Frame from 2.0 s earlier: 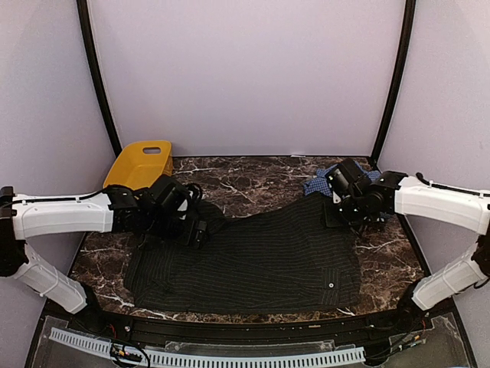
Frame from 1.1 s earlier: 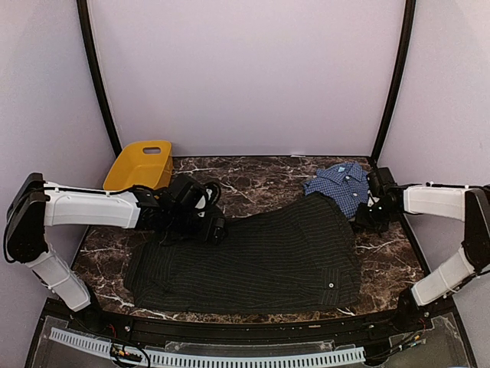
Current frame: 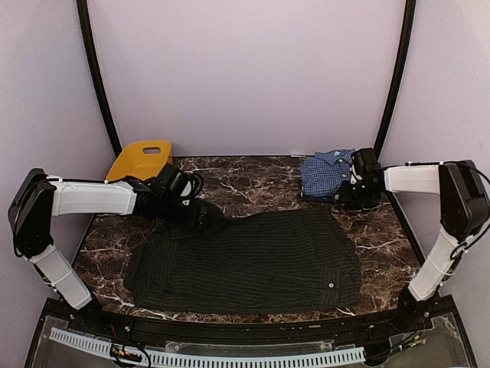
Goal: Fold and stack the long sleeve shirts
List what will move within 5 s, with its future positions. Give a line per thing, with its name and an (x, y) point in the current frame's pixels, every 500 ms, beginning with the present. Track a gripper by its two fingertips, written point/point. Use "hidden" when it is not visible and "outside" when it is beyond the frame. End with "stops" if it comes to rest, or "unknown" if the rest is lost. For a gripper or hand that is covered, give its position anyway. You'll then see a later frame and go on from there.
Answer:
left gripper: (205, 231)/(211, 220) (192, 229)/(198, 219) (186, 232)/(192, 222) (186, 231)/(193, 222) (196, 235)/(202, 225) (188, 233)/(192, 227) (188, 210)/(190, 205) (172, 174)/(172, 170) (142, 171)/(142, 167) (126, 170)/(126, 166) (125, 168)/(125, 164)
right gripper: (338, 200)/(342, 206) (318, 204)/(322, 213) (315, 217)/(319, 224) (312, 218)/(318, 225) (311, 220)/(316, 227) (309, 225)/(315, 231) (309, 225)/(314, 231) (311, 218)/(316, 224) (308, 207)/(313, 215) (300, 206)/(306, 214) (297, 211)/(305, 219)

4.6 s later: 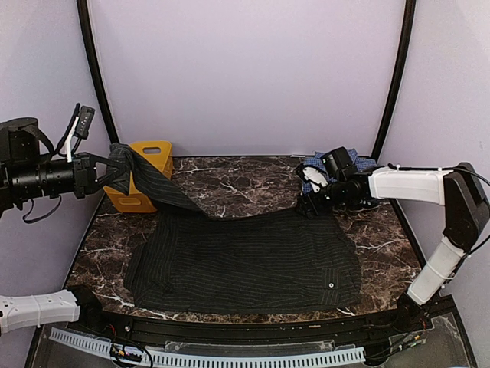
left gripper: (125, 169)/(125, 166) (124, 168)/(124, 164) (119, 167)/(119, 163) (119, 166)/(119, 163) (119, 165)/(119, 161) (118, 167)/(118, 163) (117, 169)/(117, 166) (115, 172)/(115, 168) (111, 173)/(111, 169) (106, 175)/(106, 171) (100, 184)/(100, 180)
right gripper: (297, 208)/(304, 216) (297, 211)/(305, 220) (296, 213)/(303, 221) (299, 215)/(307, 221) (313, 220)/(319, 222) (315, 228)/(320, 230) (316, 238)/(321, 238) (316, 246)/(321, 245) (320, 248)/(325, 247) (324, 250)/(328, 249) (320, 257)/(325, 256)

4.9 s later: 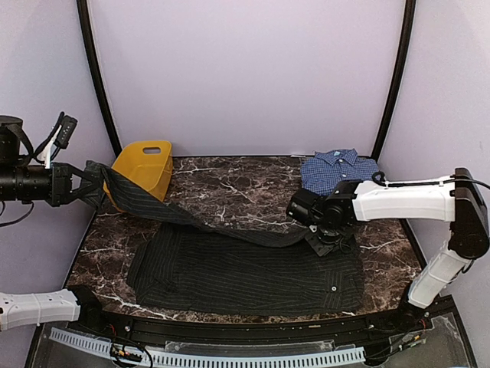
dark pinstriped long sleeve shirt: (234, 264) (234, 265) (234, 265) (235, 265) (242, 268) (244, 270) stops
left gripper: (99, 182)/(99, 179) (102, 188)/(102, 184) (106, 194)/(106, 190) (117, 192)/(117, 189) (153, 206)/(154, 202) (196, 214)/(198, 210) (239, 235)/(244, 231) (213, 225)/(220, 220) (204, 227)/(211, 222) (200, 228)/(207, 222) (199, 228)/(206, 222)
right gripper: (319, 255)/(324, 255) (322, 261)/(327, 261) (331, 268)/(335, 267) (318, 253)/(325, 256) (307, 246)/(316, 251) (301, 244)/(310, 250) (293, 243)/(303, 250) (263, 251)/(272, 258) (252, 263)/(260, 268) (251, 266)/(256, 269) (263, 255)/(268, 259)

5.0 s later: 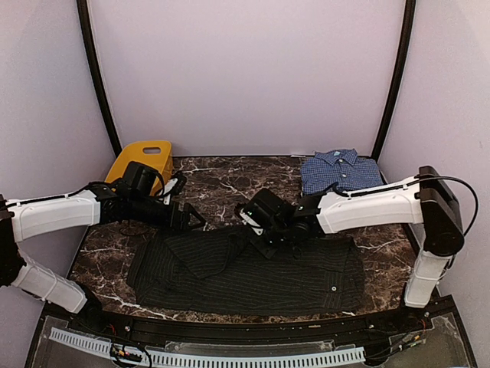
dark pinstriped long sleeve shirt: (245, 271) (246, 269) (247, 267) (248, 268) (247, 269) (247, 269) (247, 269) (248, 266) (249, 264) (250, 262) (250, 260)
left gripper: (199, 228)/(206, 222) (194, 234)/(204, 225) (192, 235)/(203, 226) (187, 236)/(197, 227) (190, 224)/(199, 217) (184, 228)/(192, 223) (182, 229)/(190, 223) (179, 231)/(187, 225) (172, 233)/(179, 228) (164, 237)/(171, 232) (162, 244)/(169, 241)
right gripper: (264, 255)/(269, 258) (290, 232)/(293, 236) (308, 218)/(310, 222) (326, 230)/(328, 233) (327, 236)/(330, 240) (326, 237)/(328, 240) (326, 233)/(328, 237) (326, 220)/(328, 224) (328, 207)/(330, 211) (332, 195)/(333, 199) (339, 186)/(339, 189)

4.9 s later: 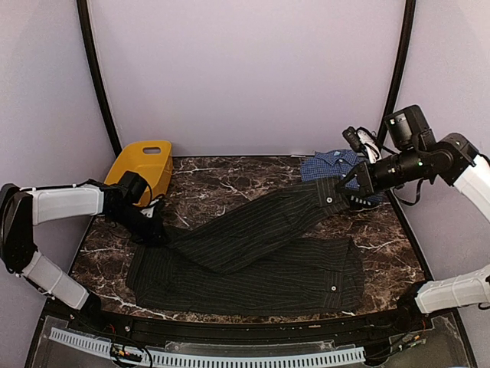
dark pinstriped long sleeve shirt: (250, 260) (250, 259) (251, 261) (251, 263) (249, 266) (247, 271) stops
left gripper: (162, 245)/(168, 241) (163, 243)/(169, 239) (165, 227)/(173, 222) (174, 220)/(183, 215) (181, 222)/(190, 217) (186, 225)/(196, 221) (189, 233)/(198, 227) (187, 241)/(195, 235) (184, 249)/(192, 243) (182, 256)/(190, 248) (181, 258)/(188, 250)
right gripper: (338, 186)/(339, 189) (341, 186)/(341, 189) (341, 190)/(341, 194) (340, 196)/(341, 200) (338, 211)/(342, 215) (337, 231)/(343, 235) (325, 244)/(334, 249) (305, 250)/(316, 257) (281, 258)/(293, 267) (245, 275)/(259, 284) (226, 284)/(241, 294)

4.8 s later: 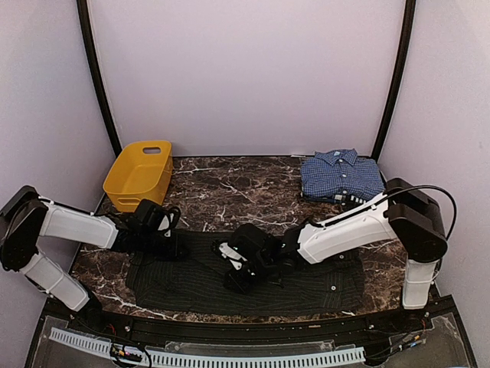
dark pinstriped long sleeve shirt: (246, 273) (248, 270) (253, 266) (263, 263) (271, 259) (271, 251) (258, 244) (244, 246) (248, 245) (256, 242) (257, 241)
left gripper: (181, 259)/(188, 251) (181, 257)/(188, 249) (183, 255)/(190, 247) (188, 251)/(195, 245) (194, 245)/(201, 240) (207, 213)/(213, 206) (216, 185)/(221, 177) (214, 196)/(219, 188) (225, 202)/(231, 195) (243, 193)/(250, 186) (239, 179)/(246, 171)
right gripper: (226, 284)/(240, 294) (227, 284)/(241, 294) (239, 279)/(252, 288) (271, 264)/(281, 272) (299, 251)/(306, 259) (300, 261)/(309, 270) (284, 273)/(292, 282) (255, 270)/(266, 281) (253, 265)/(265, 276) (258, 265)/(270, 277) (252, 264)/(264, 276)

